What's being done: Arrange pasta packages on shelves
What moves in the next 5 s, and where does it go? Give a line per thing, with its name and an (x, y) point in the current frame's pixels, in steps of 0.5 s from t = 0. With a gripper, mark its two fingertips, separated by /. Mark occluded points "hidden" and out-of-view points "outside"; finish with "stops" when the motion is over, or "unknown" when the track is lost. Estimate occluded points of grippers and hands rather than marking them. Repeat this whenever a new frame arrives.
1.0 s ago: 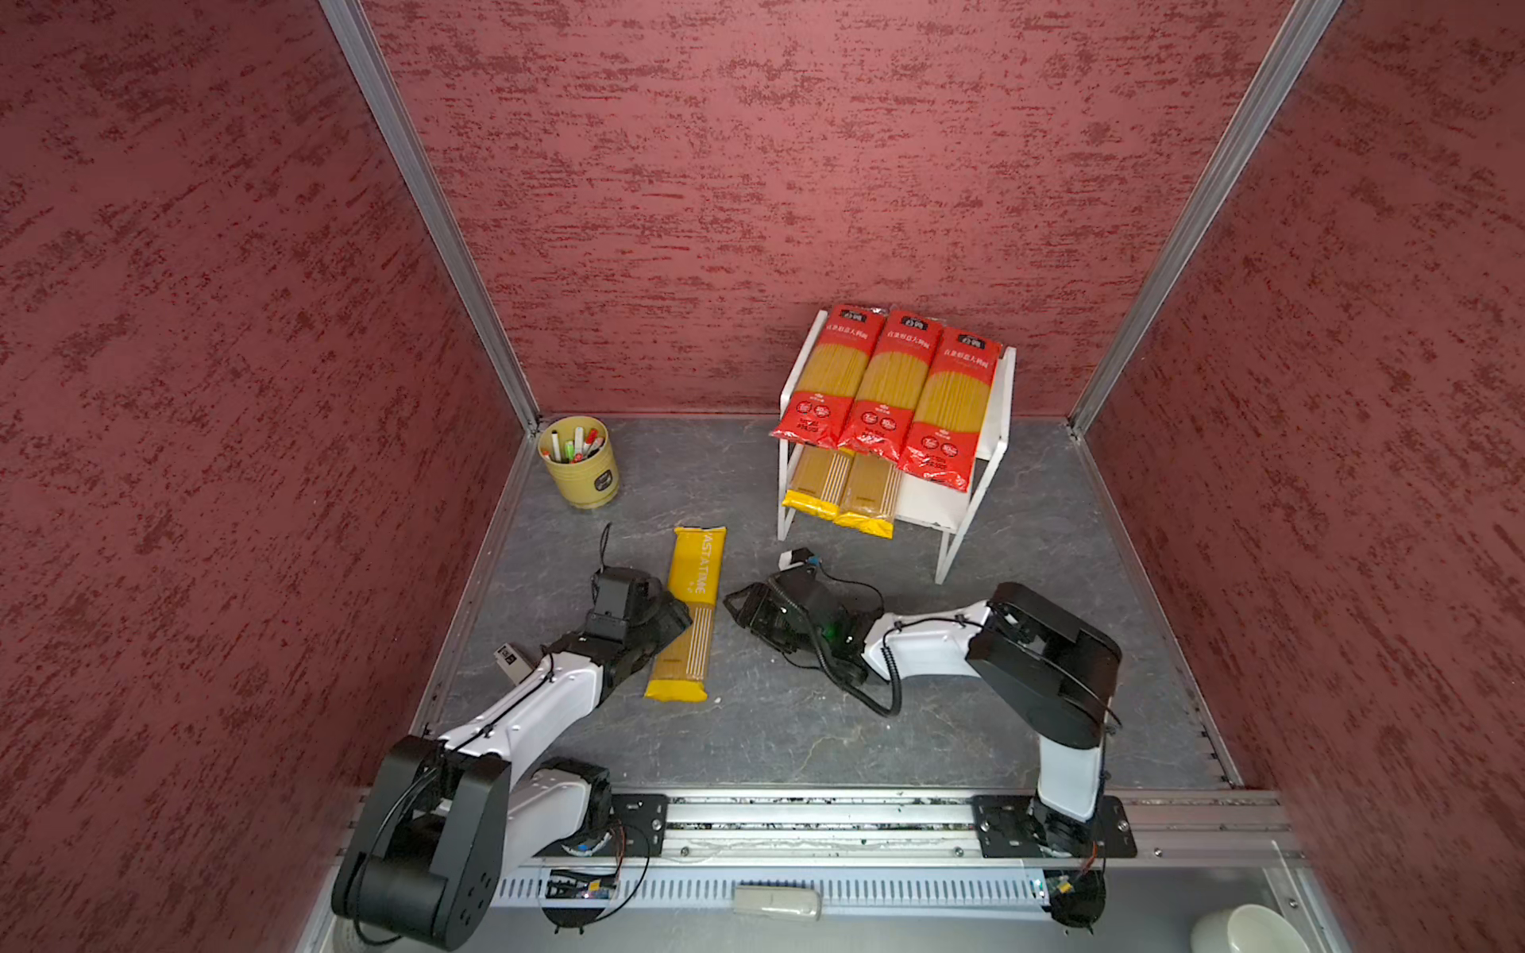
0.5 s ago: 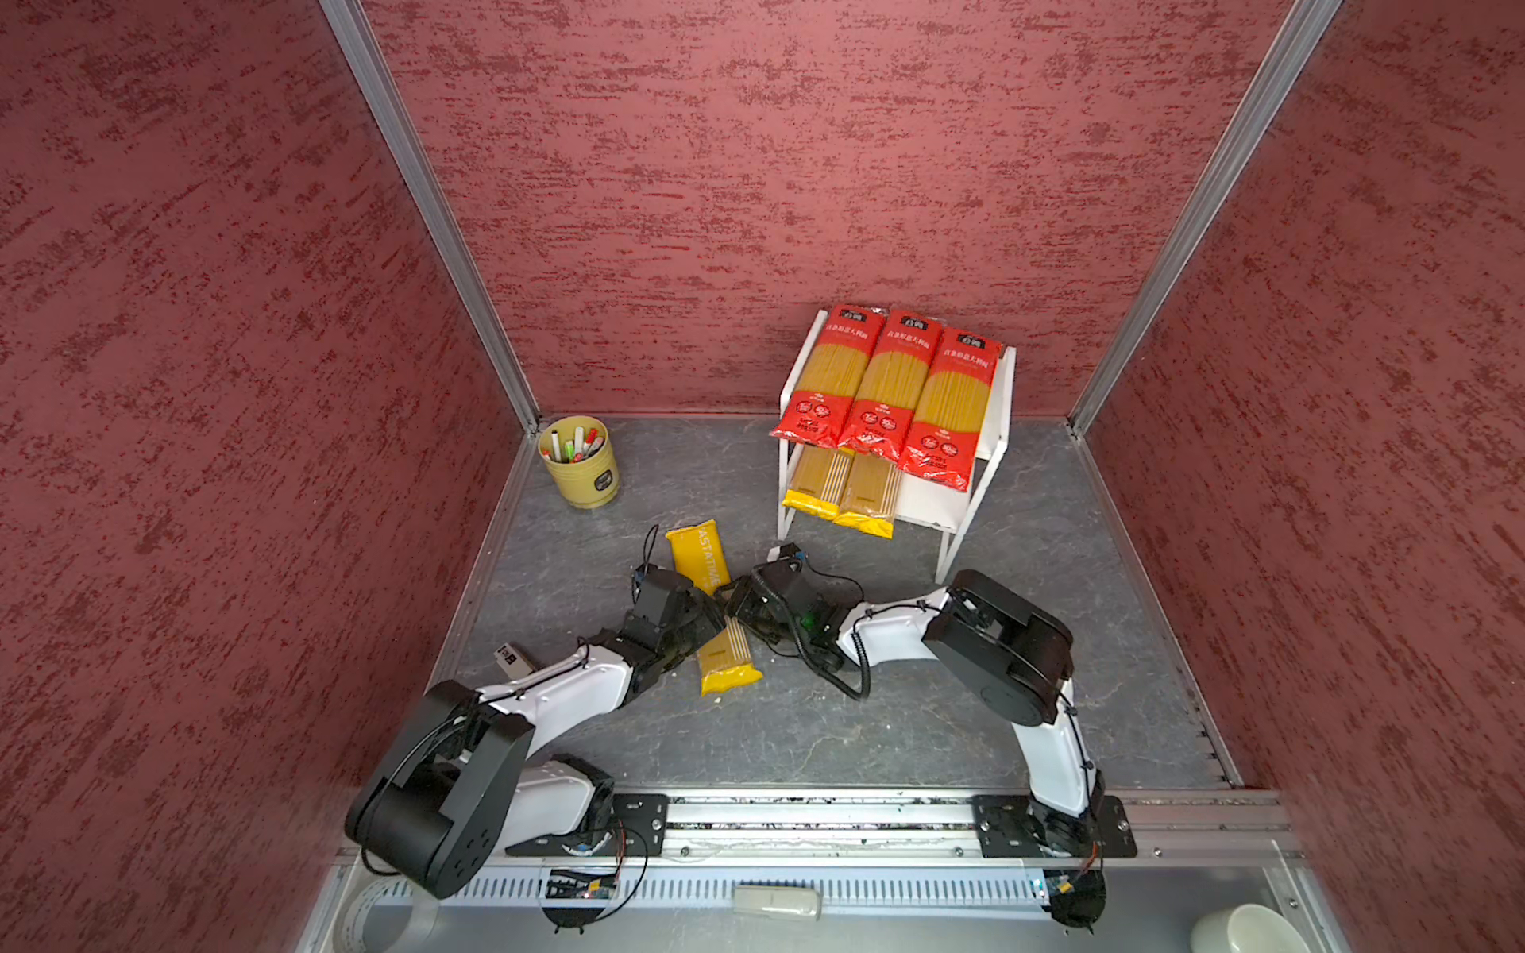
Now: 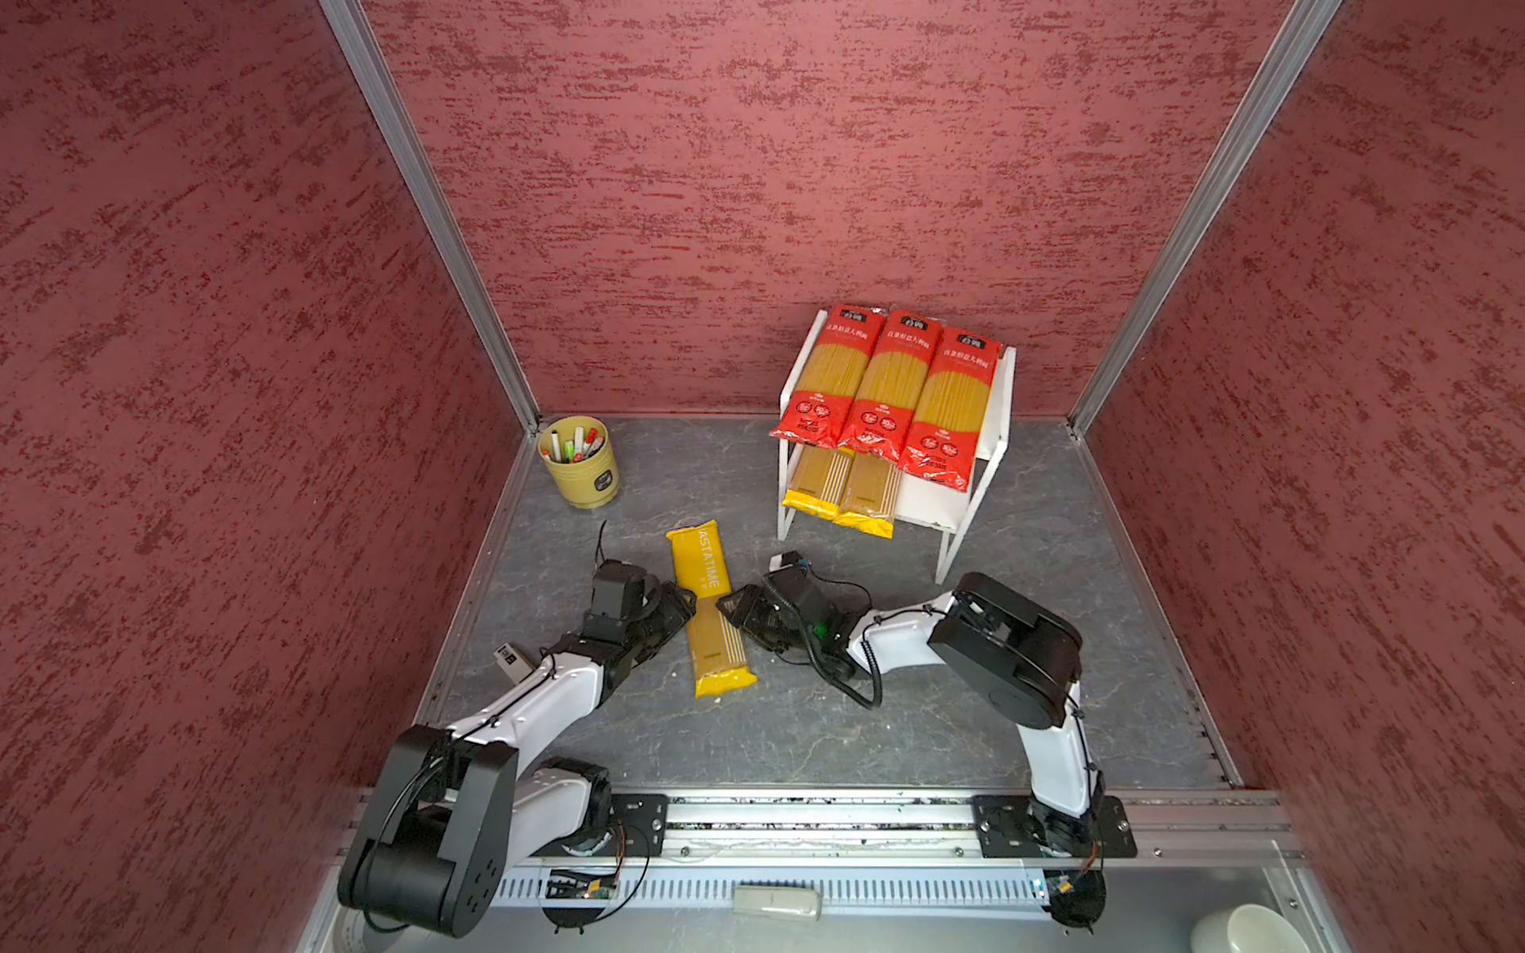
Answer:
yellow spaghetti package: (710, 608) (709, 609) (708, 610) (708, 608) (706, 606) (743, 626) (777, 609) (811, 592) (834, 577) (844, 551) (863, 526)
robot's left gripper: (669, 621)/(694, 597) (680, 624)/(702, 602) (678, 620)/(699, 600) (688, 626)/(700, 615) (677, 623)/(691, 609) (675, 587)/(697, 566) (739, 576)/(763, 570) (767, 587)/(791, 581) (832, 545)/(843, 543) (844, 522)/(849, 518) (859, 502)/(868, 493)
robot's right gripper: (719, 603)/(737, 617) (728, 608)/(747, 623) (719, 603)/(742, 619) (709, 597)/(731, 611) (706, 598)/(708, 599) (749, 621)/(751, 621) (785, 607)/(786, 607) (823, 593)/(823, 593) (845, 584)/(845, 585) (847, 617)/(862, 622) (864, 605)/(865, 606)

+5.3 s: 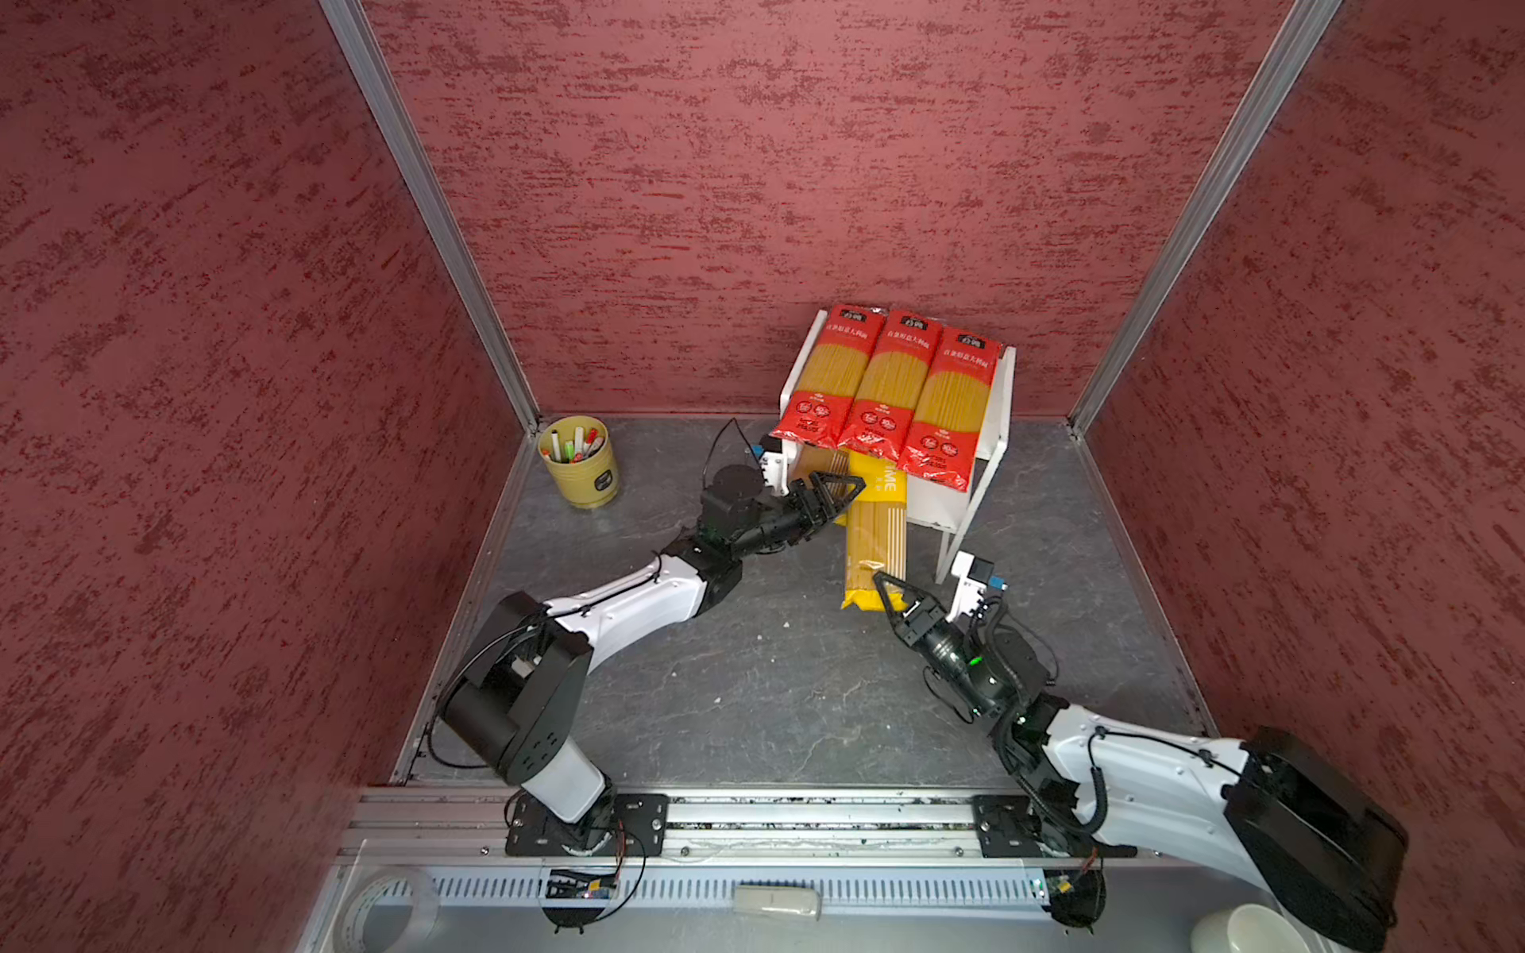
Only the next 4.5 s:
yellow spaghetti package: (877, 510) (916, 483) (931, 474) stops
robot's left gripper: (845, 500)/(864, 484) (812, 541)/(833, 526) (800, 543)/(823, 530) (762, 558)/(793, 553) (668, 544)/(718, 547) (566, 558)/(616, 544) (563, 544)/(611, 530) (582, 537)/(637, 528) stops
robot's right gripper: (879, 574)/(881, 576) (917, 524)/(920, 528) (921, 510)/(931, 526) (913, 548)/(932, 568) (948, 545)/(990, 557) (989, 521)/(1040, 535) (1019, 533)/(1068, 550) (1012, 527)/(1065, 541) stops

